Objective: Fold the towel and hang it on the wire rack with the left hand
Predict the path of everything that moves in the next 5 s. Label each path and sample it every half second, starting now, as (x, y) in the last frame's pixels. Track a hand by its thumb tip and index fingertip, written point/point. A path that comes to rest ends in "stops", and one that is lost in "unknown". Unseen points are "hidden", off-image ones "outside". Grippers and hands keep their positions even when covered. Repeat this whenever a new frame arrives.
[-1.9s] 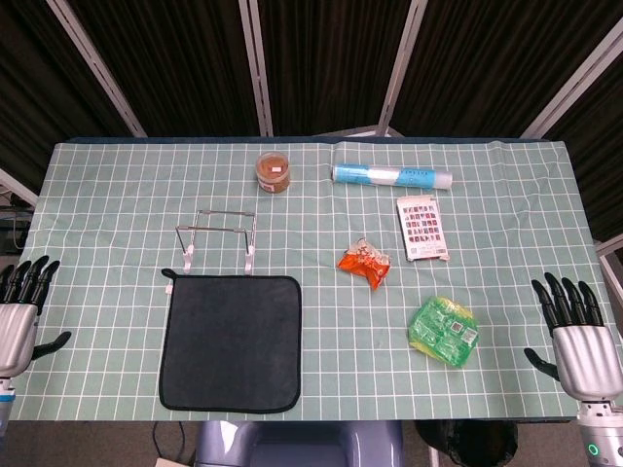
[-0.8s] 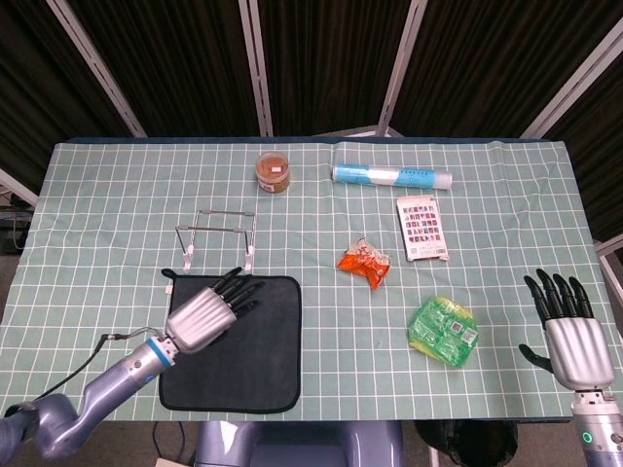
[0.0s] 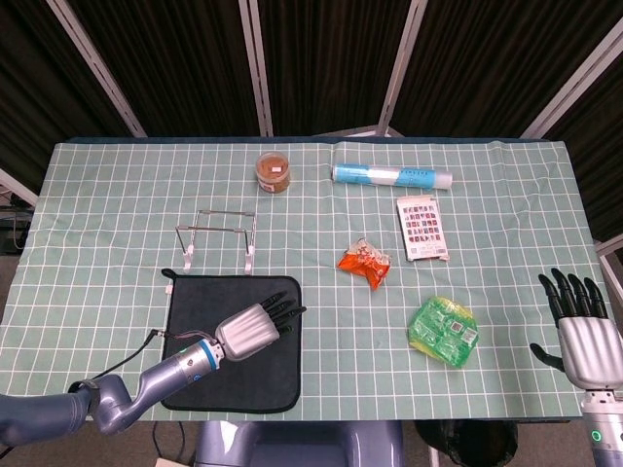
grey and blue towel: (232, 343) (232, 343) (232, 343) (232, 343) (232, 343) (231, 343) (228, 343) (220, 343) (210, 343) (203, 342) (200, 342)
left robot hand: (291, 329)/(306, 308) (310, 331)/(323, 311) (311, 332)/(325, 312) (308, 331)/(324, 309) (308, 332)/(325, 310) (308, 332)/(326, 310) (298, 331)/(317, 308) (263, 329)/(283, 304) (225, 332)/(245, 306) (206, 330)/(227, 306) (192, 329)/(212, 305)

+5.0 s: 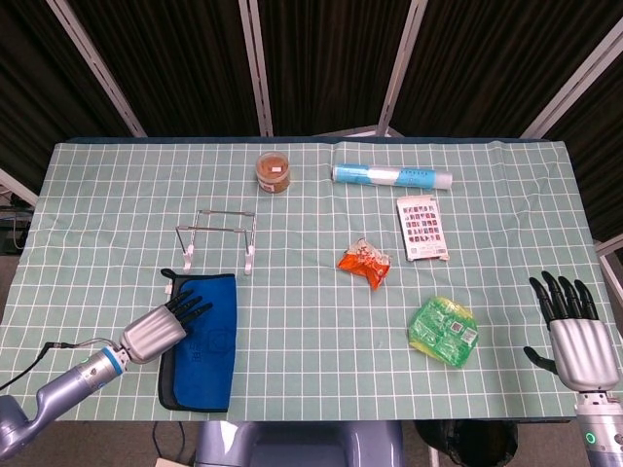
left robot hand: (191, 329)/(211, 305) (185, 327)/(205, 303) (180, 326)/(201, 301) (162, 332)/(193, 297) (162, 317)/(194, 271) (196, 305)/(218, 260) (201, 291)/(215, 260) (203, 287)/(212, 266) (205, 288)/(212, 273) (207, 289)/(211, 277) (207, 290)/(211, 279)

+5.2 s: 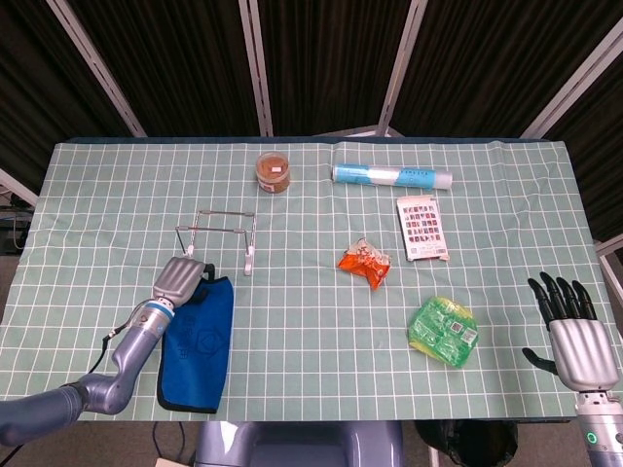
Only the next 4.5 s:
grey and blue towel: (196, 343) (196, 342) (194, 311) (191, 269) (197, 242) (211, 233) (211, 223) (210, 221) (214, 228) (216, 232)
left robot hand: (207, 291)/(211, 279) (204, 287)/(208, 277) (186, 270)/(190, 259) (172, 243)/(176, 231) (179, 219)/(184, 207) (197, 204)/(201, 192) (199, 185)/(203, 173) (199, 177)/(203, 165) (211, 187)/(216, 173) (217, 198)/(222, 179)
right robot hand: (523, 349)/(530, 279) (523, 349)/(529, 279) (524, 351)/(532, 280) (527, 351)/(536, 280) (528, 350)/(539, 278) (531, 348)/(542, 276) (534, 347)/(546, 275) stops

